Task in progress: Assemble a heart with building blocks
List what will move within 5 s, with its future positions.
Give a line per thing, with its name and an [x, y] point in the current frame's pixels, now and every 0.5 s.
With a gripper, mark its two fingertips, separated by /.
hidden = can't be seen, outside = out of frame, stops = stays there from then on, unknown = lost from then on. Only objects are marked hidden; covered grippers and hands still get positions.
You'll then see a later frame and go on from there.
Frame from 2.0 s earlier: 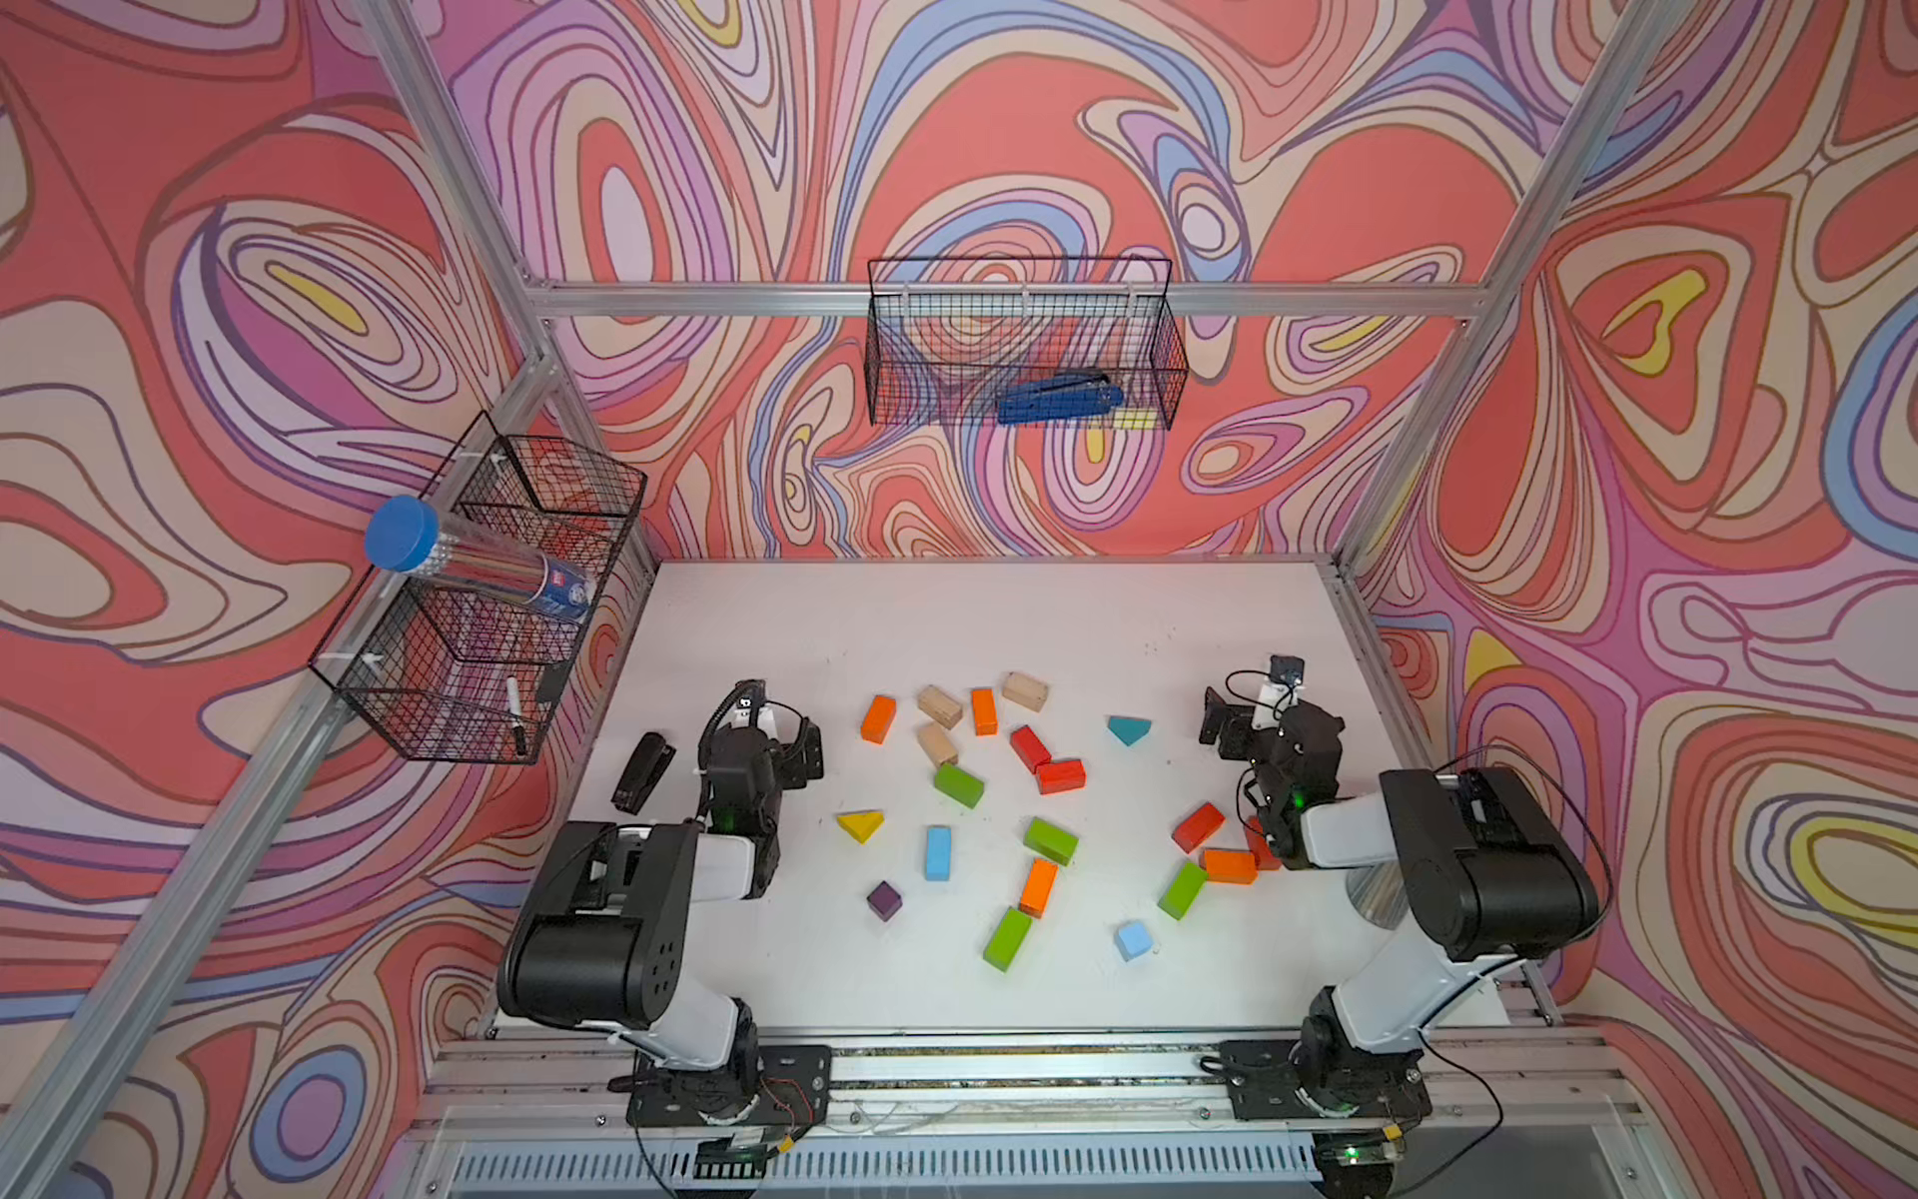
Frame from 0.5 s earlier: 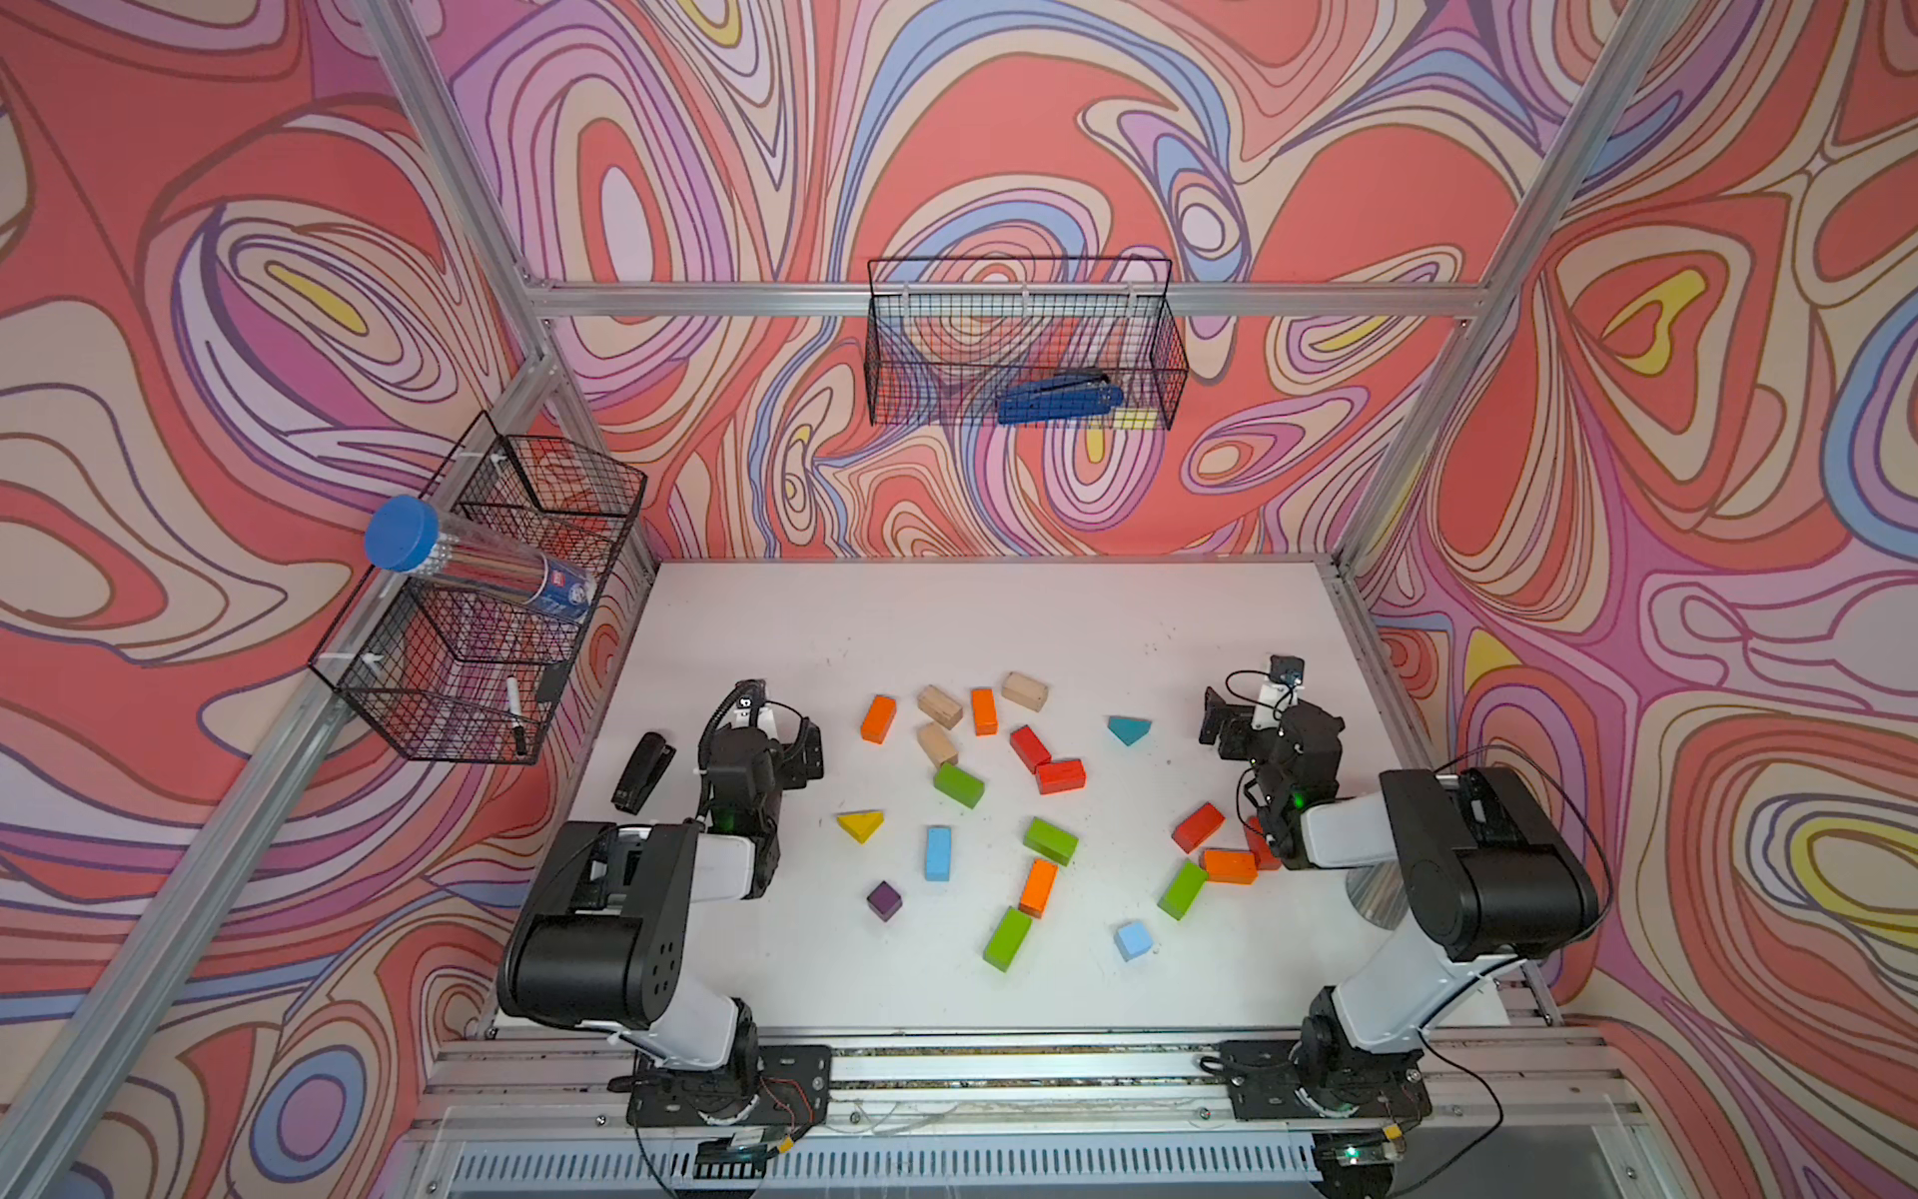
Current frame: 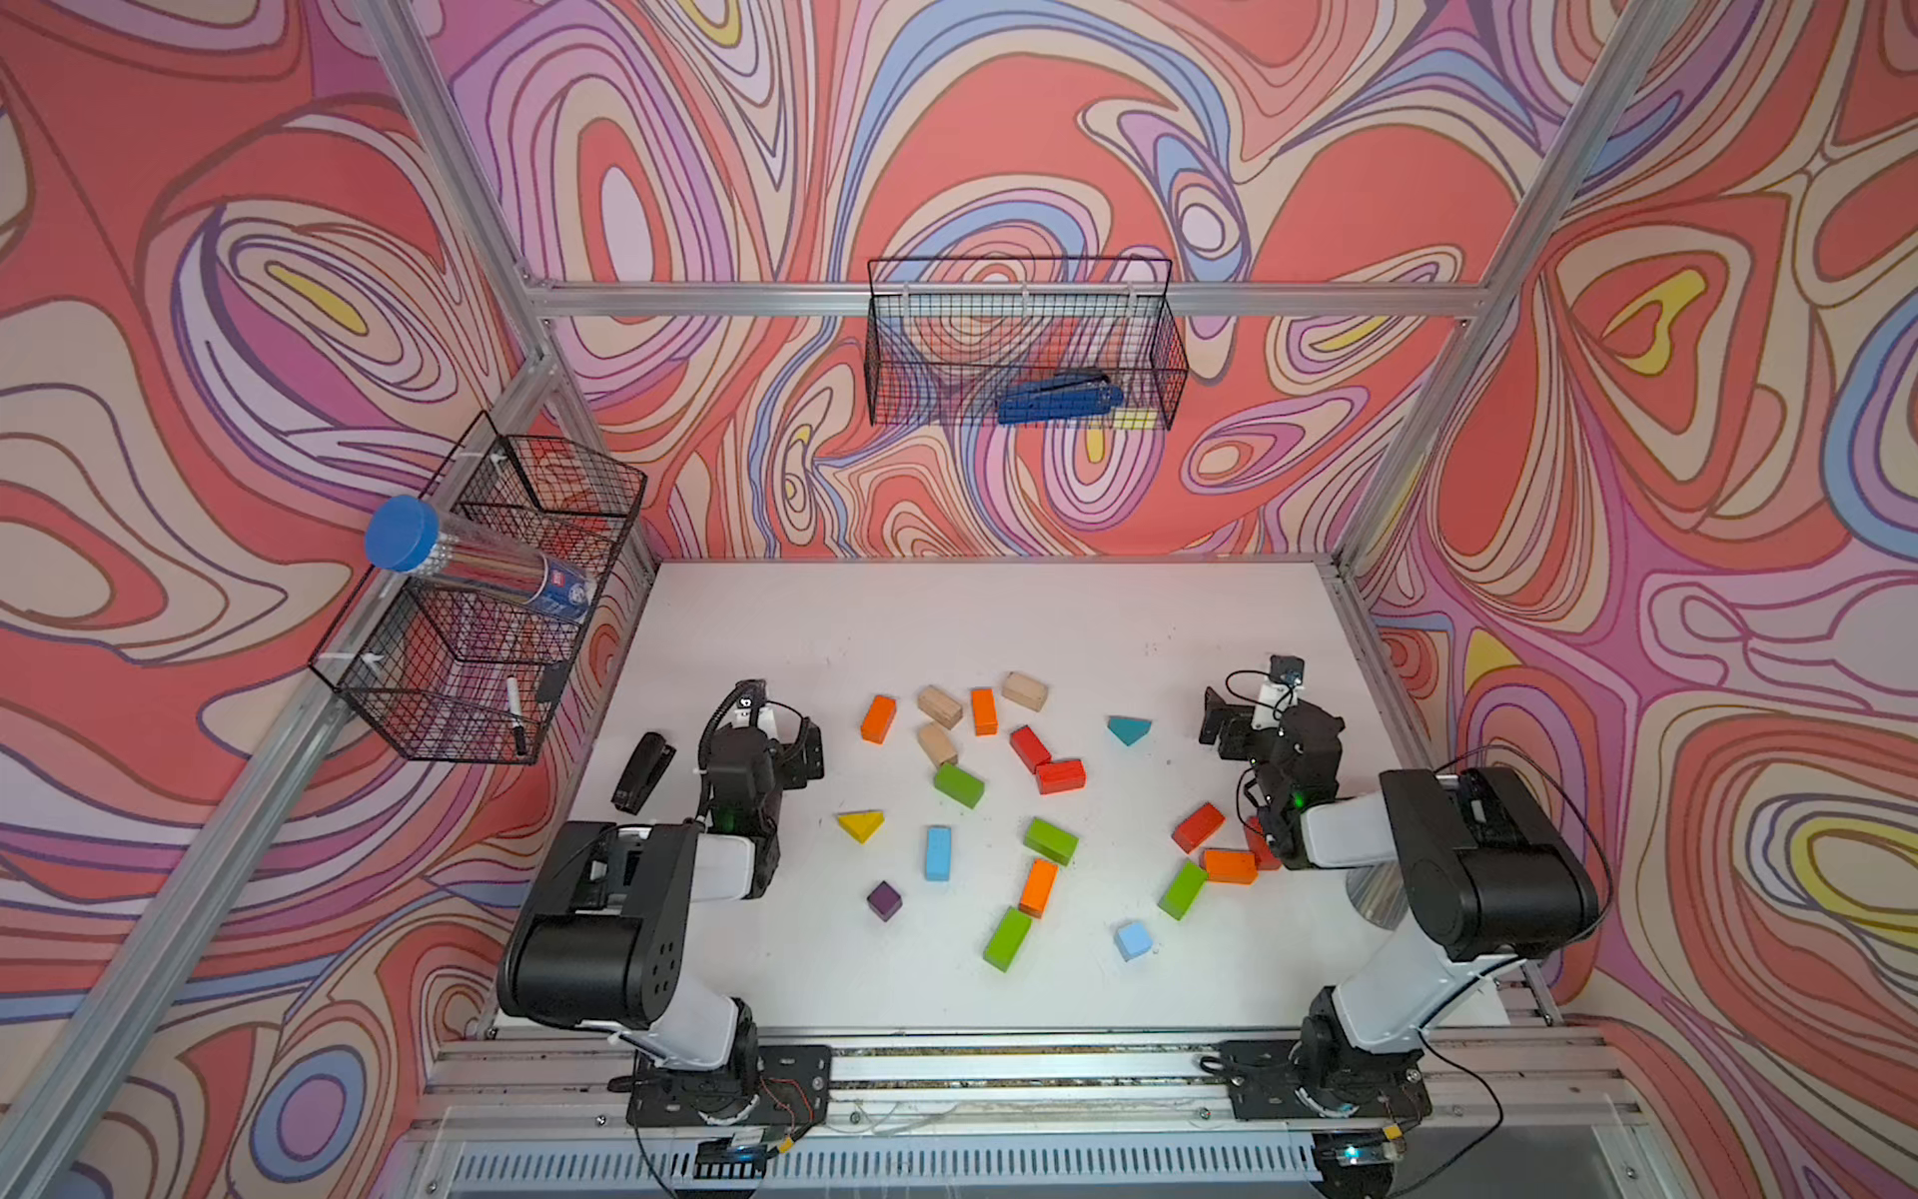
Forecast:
robot's left gripper: [735, 726]/[808, 721] [720, 695]/[801, 687] [749, 643]/[832, 632] [800, 661]/[877, 663] [807, 669]/[883, 676] stops
robot's right gripper: [1208, 692]/[1276, 696] [1228, 646]/[1301, 654] [1223, 631]/[1288, 654] [1179, 672]/[1243, 695] [1118, 719]/[1175, 733] [1111, 718]/[1160, 729] [1102, 719]/[1158, 735] [1100, 719]/[1149, 737] [1105, 721]/[1145, 735] [1097, 728]/[1137, 736] [1079, 744]/[1119, 749]

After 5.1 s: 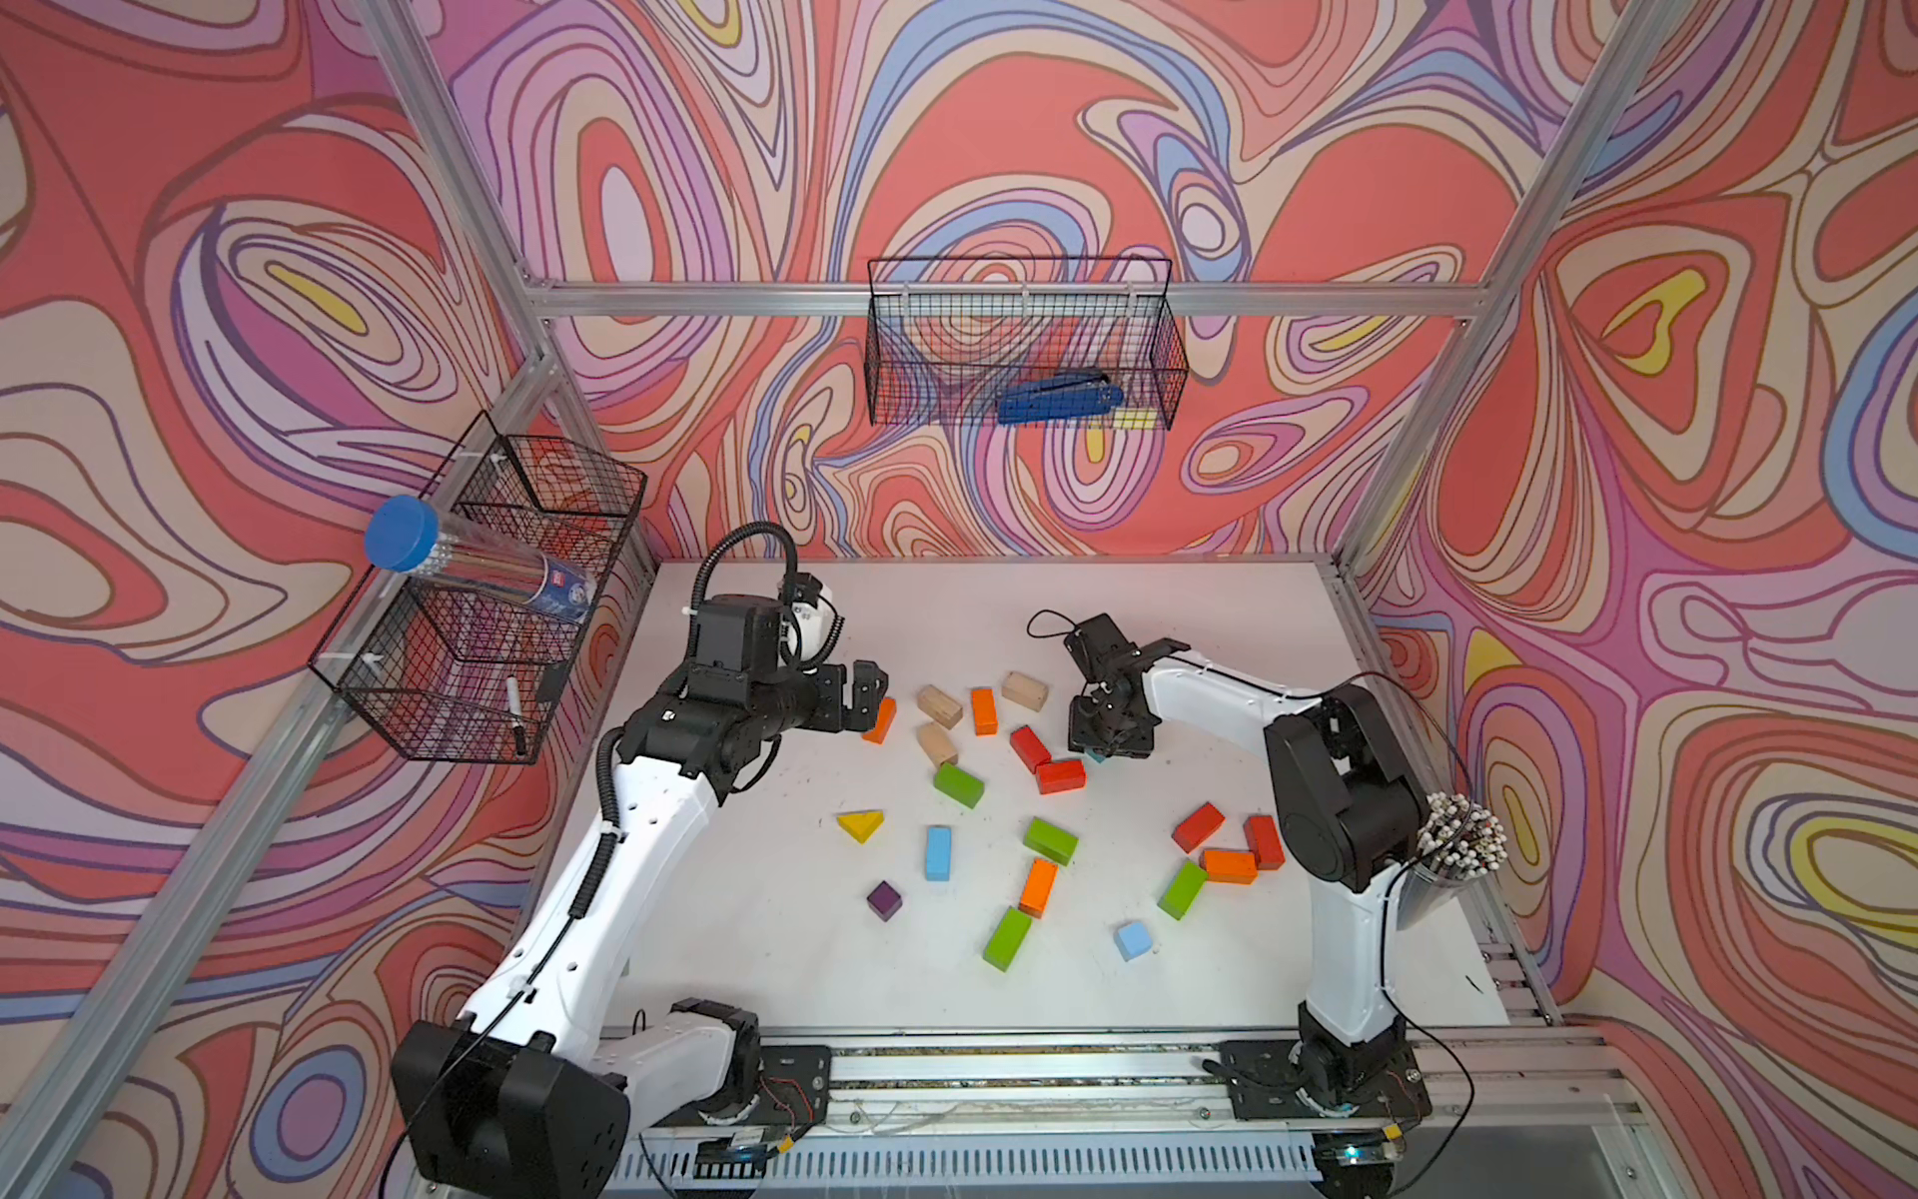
red rectangular block: [1028, 746] [1028, 746] [1028, 746] [1028, 746] hidden hidden [1075, 796] [1073, 791] [1055, 763] stops
red rectangular block: [1058, 776] [1058, 776] [1058, 776] [1058, 776] [1060, 776] [1090, 810] stops
robot's right gripper: [1077, 745]/[1117, 749] [1071, 743]/[1124, 746] [1037, 741]/[1079, 729] [1010, 753]/[1046, 739] [1022, 758]/[1044, 748] [1054, 797]/[1074, 790] [1042, 781]/[1073, 769] [1054, 782]/[1073, 773] [1028, 747]/[1045, 736] [1038, 748]/[1054, 736] [1044, 741]/[1060, 730]

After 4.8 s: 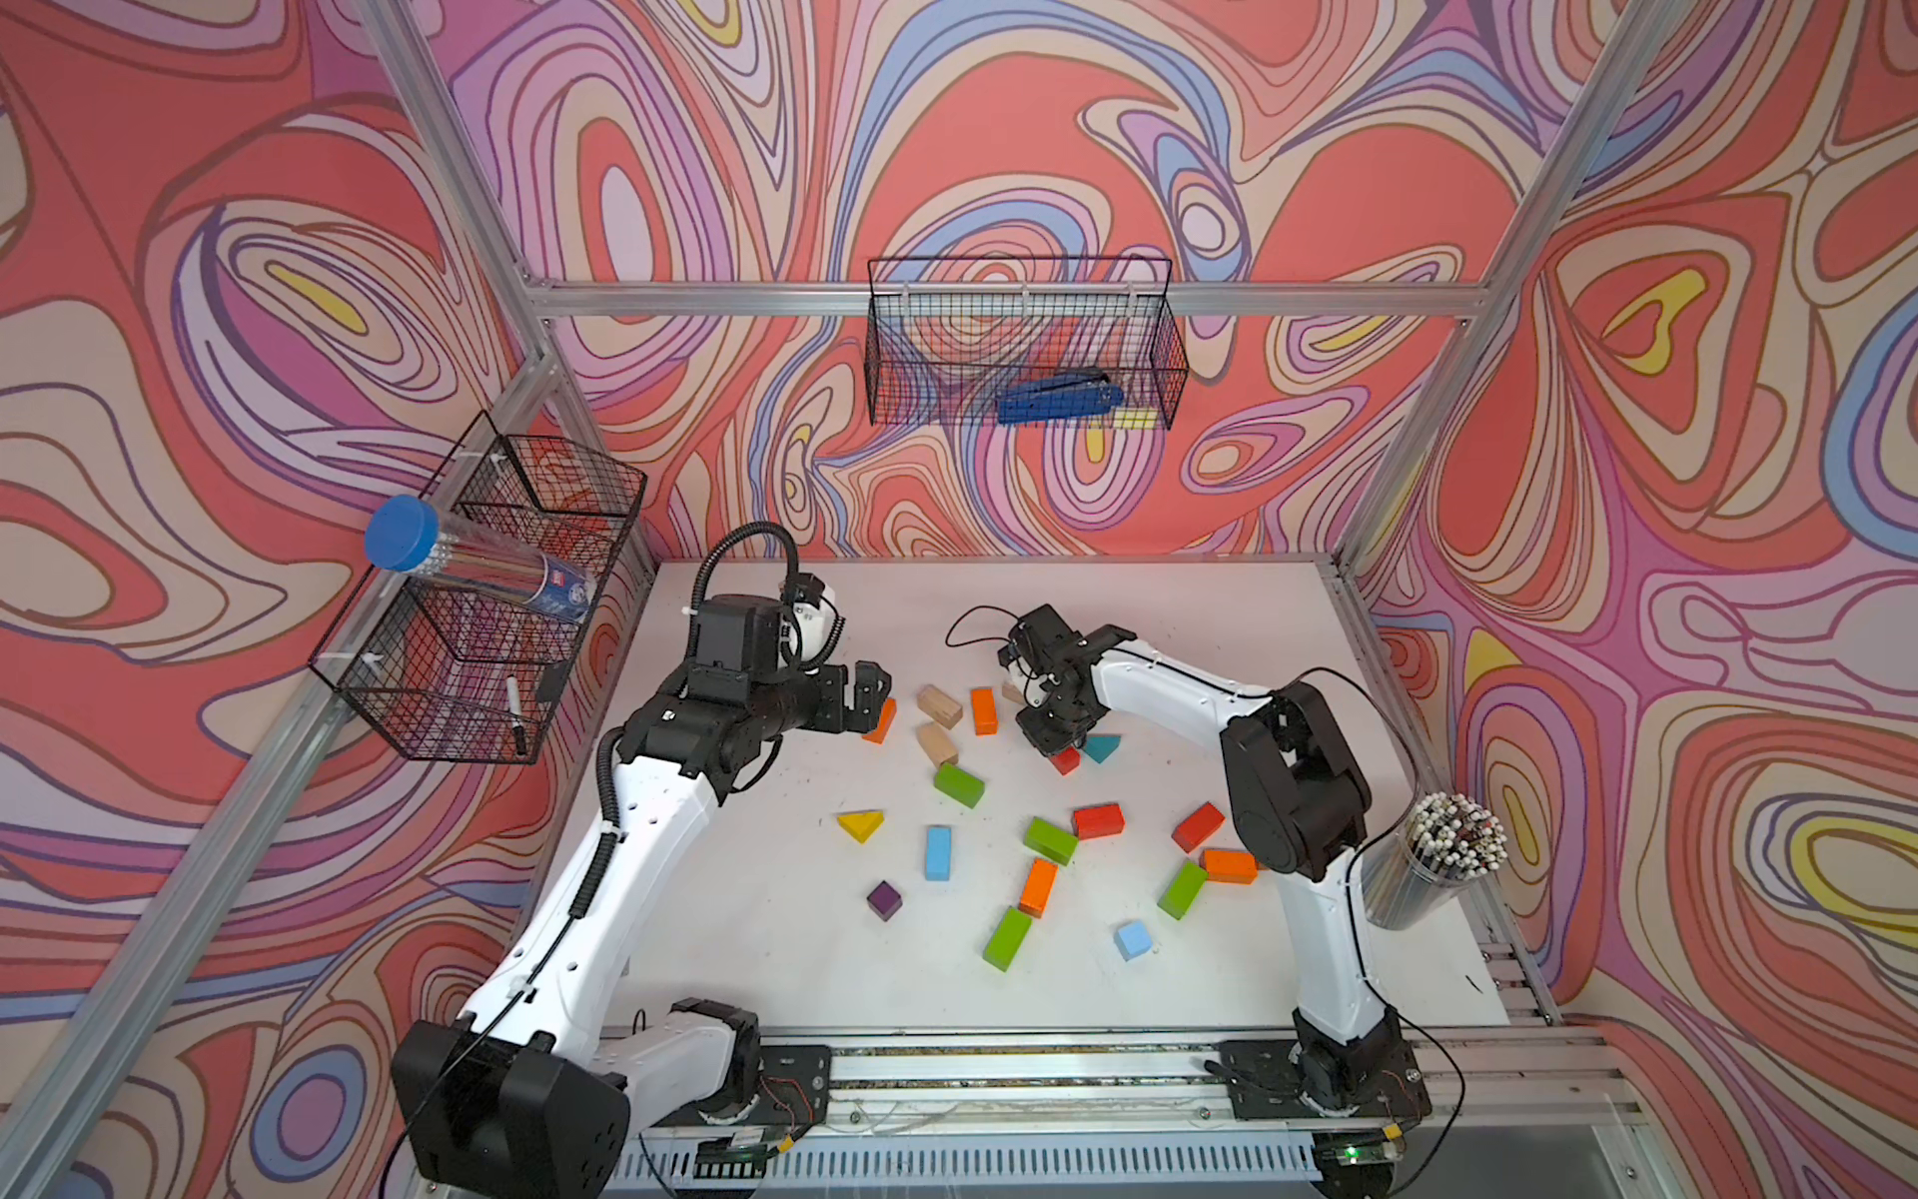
robot's right gripper: [1041, 744]/[1057, 732] [1043, 739]/[1059, 728] [1047, 736]/[1063, 725] [1048, 735]/[1064, 724] [1048, 735]/[1064, 723] [1036, 744]/[1073, 720] [1082, 774]/[1133, 756] [1103, 840]/[1159, 826] [1085, 832]/[1139, 819] [1084, 813]/[1115, 806] [1098, 806]/[1121, 805]

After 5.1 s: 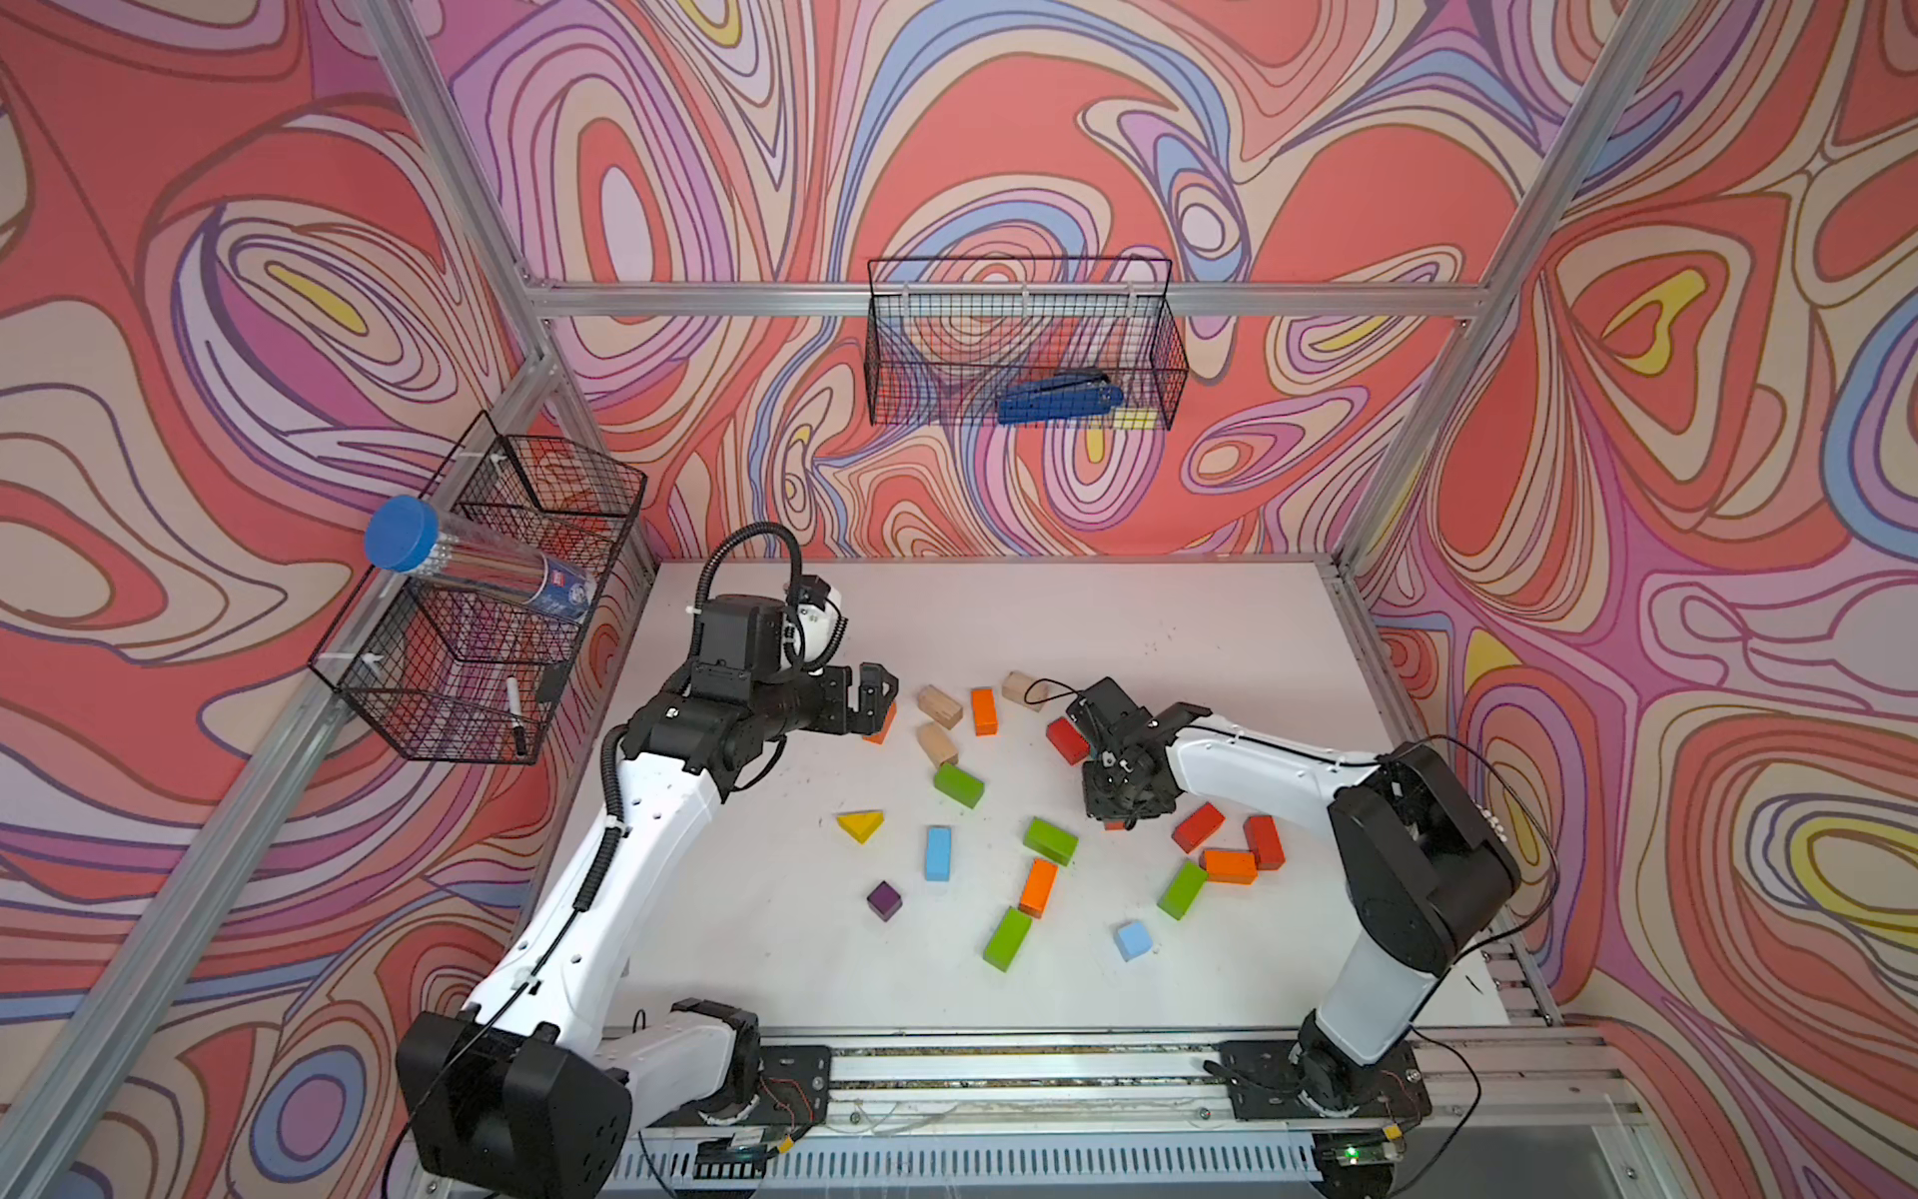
red rectangular block: [1118, 812] [1154, 782] [1151, 772] [1151, 768] [1146, 763] [1140, 757] [1135, 751] stops
robot's right gripper: [1105, 804]/[1128, 803] [1143, 774]/[1165, 779] [1129, 758]/[1165, 769] [1133, 763]/[1162, 771] [1145, 760]/[1171, 768] [1139, 757]/[1151, 762] [1131, 750]/[1144, 756] [1128, 746]/[1141, 752] [1092, 698]/[1130, 702] [1030, 688]/[1072, 676] [1025, 698]/[1062, 684]

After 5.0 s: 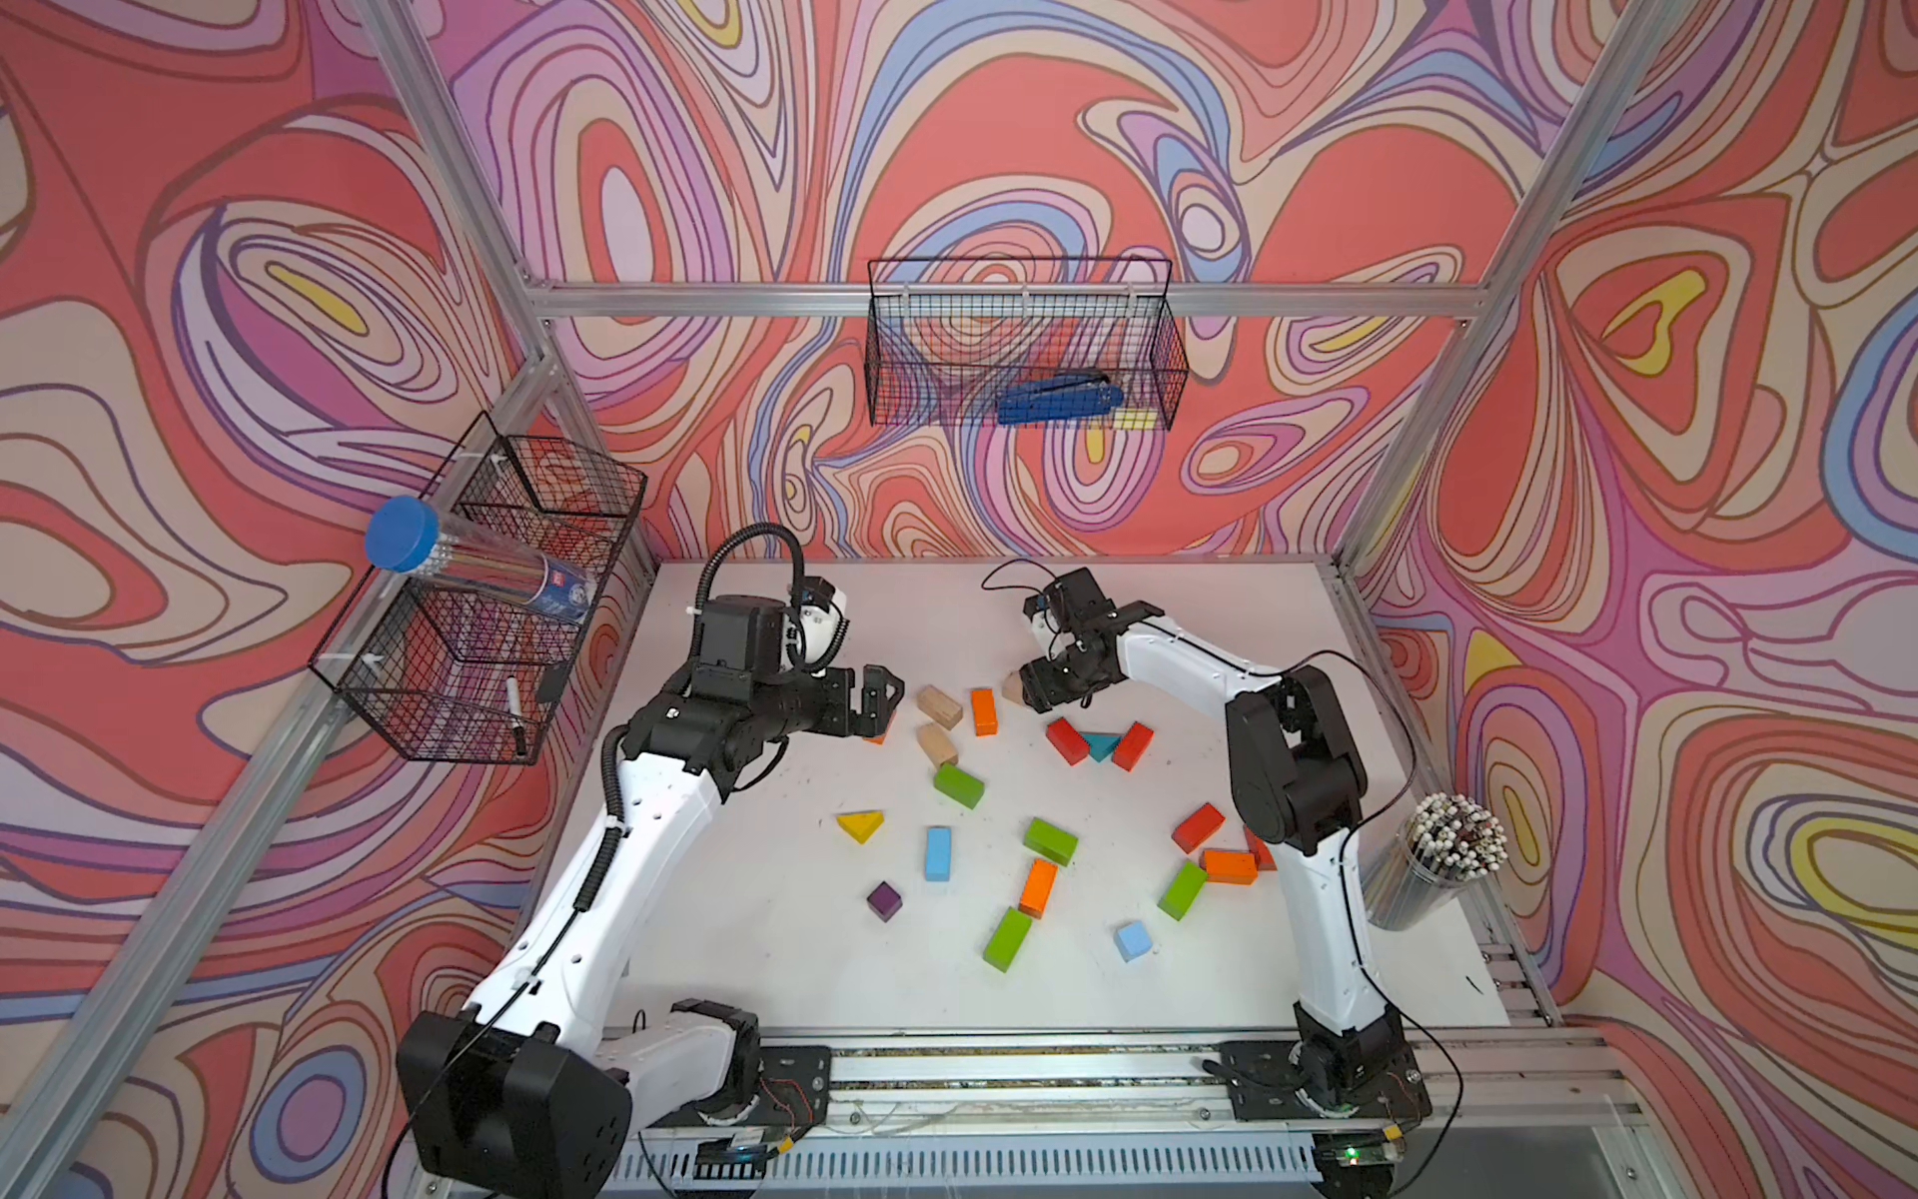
natural wood block: [1025, 689] [1034, 689] [1043, 689] hidden hidden [1178, 785] hidden hidden hidden hidden hidden
robot's right gripper: [1025, 698]/[1062, 684] [1015, 685]/[1042, 674] [1026, 681]/[1043, 674] [1092, 685]/[1113, 679] [1156, 766]/[1179, 764] [1163, 773]/[1187, 772] [1173, 798]/[1210, 800] [1177, 797]/[1212, 804] [1176, 779]/[1209, 788] [1164, 769]/[1199, 776] [1160, 768]/[1187, 774]

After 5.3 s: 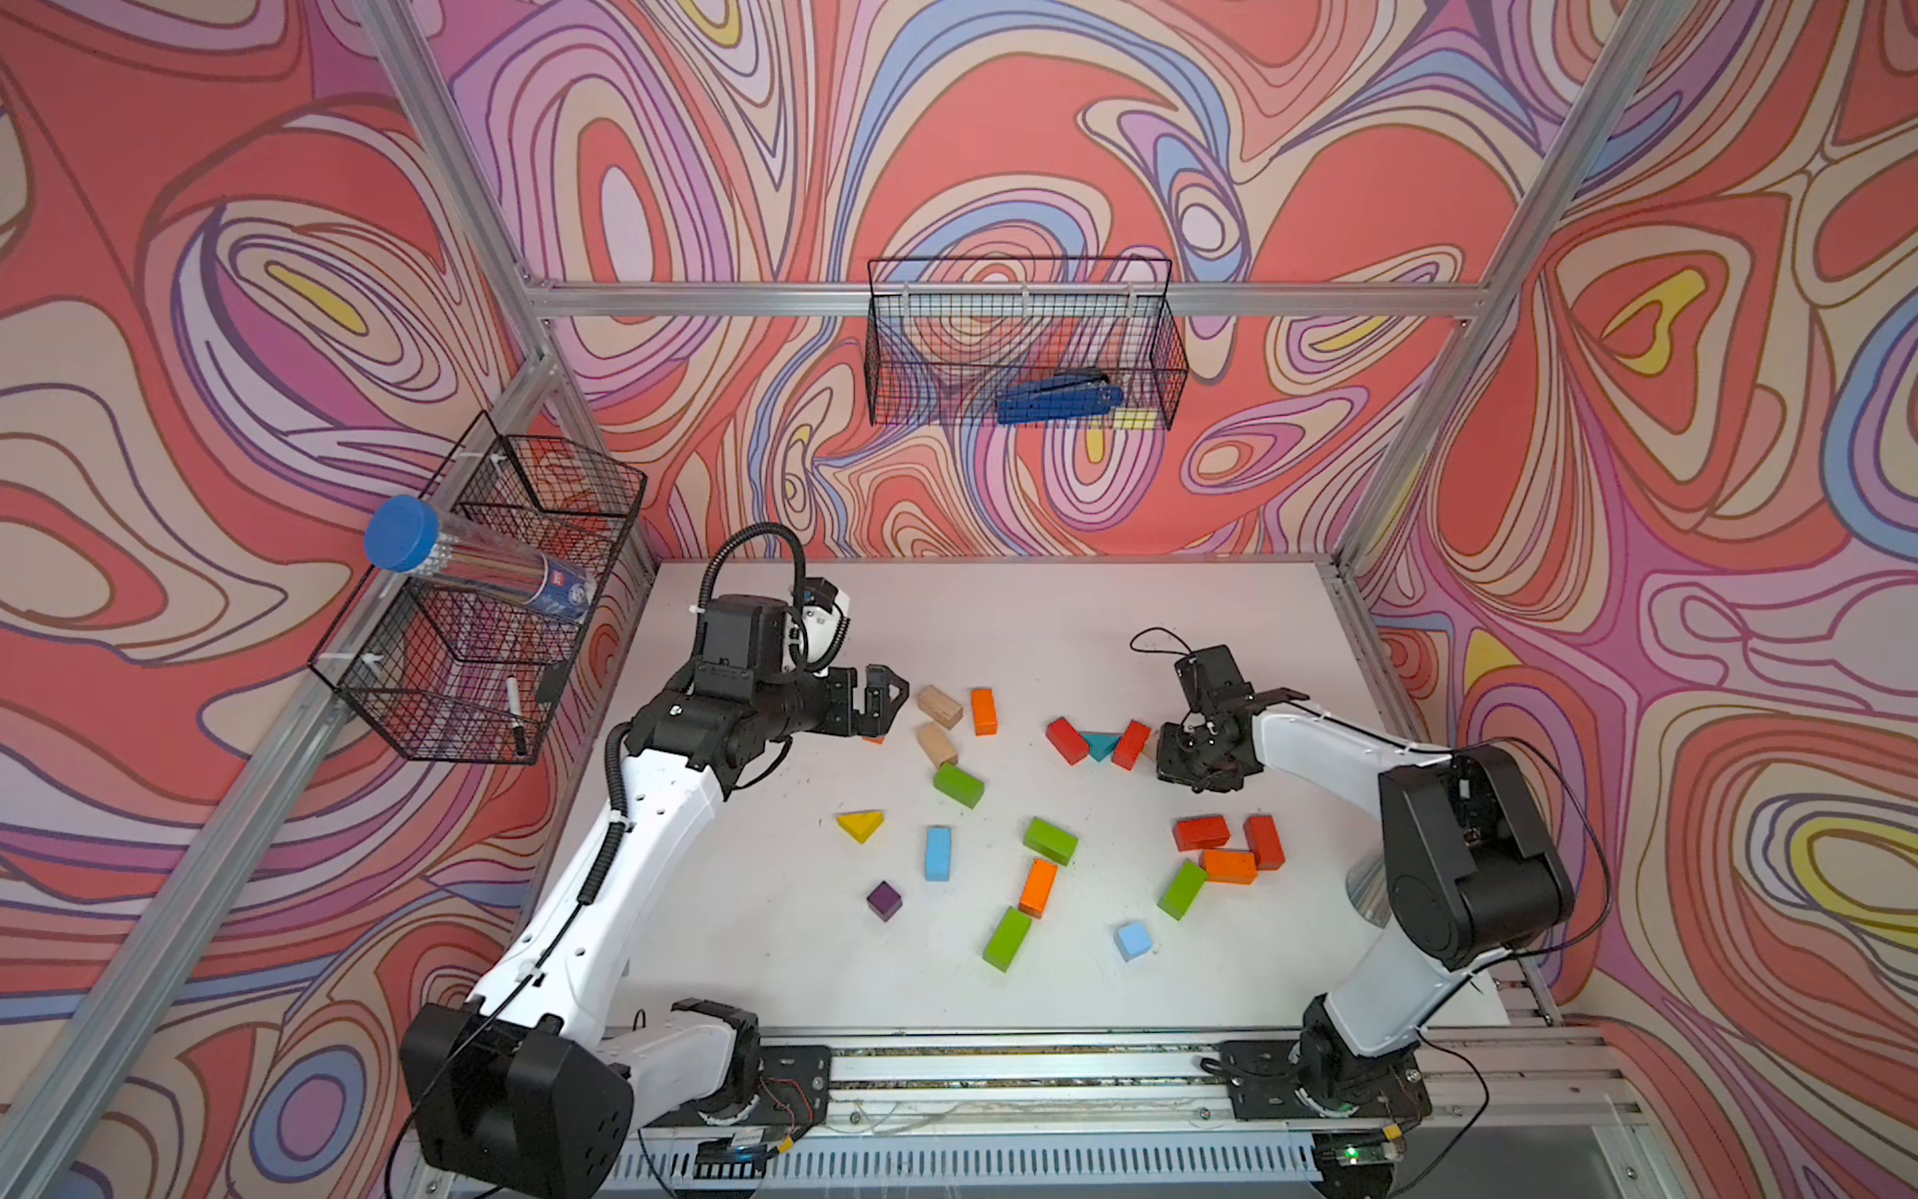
robot's left gripper: [838, 684]/[908, 690] [838, 684]/[908, 690] [839, 684]/[908, 690] [839, 684]/[908, 690] [839, 685]/[908, 690] [857, 714]/[923, 719] [914, 736]/[977, 741] [957, 714]/[1003, 715] [973, 718]/[998, 719] [976, 730]/[995, 737] [997, 751]/[1014, 763]
robot's right gripper: [1160, 769]/[1192, 775] [1164, 766]/[1182, 773] [1145, 769]/[1159, 776] [1134, 769]/[1147, 776] [1130, 765]/[1143, 772] [1134, 738]/[1159, 746] [1130, 759]/[1178, 770] [1137, 770]/[1200, 783] stops

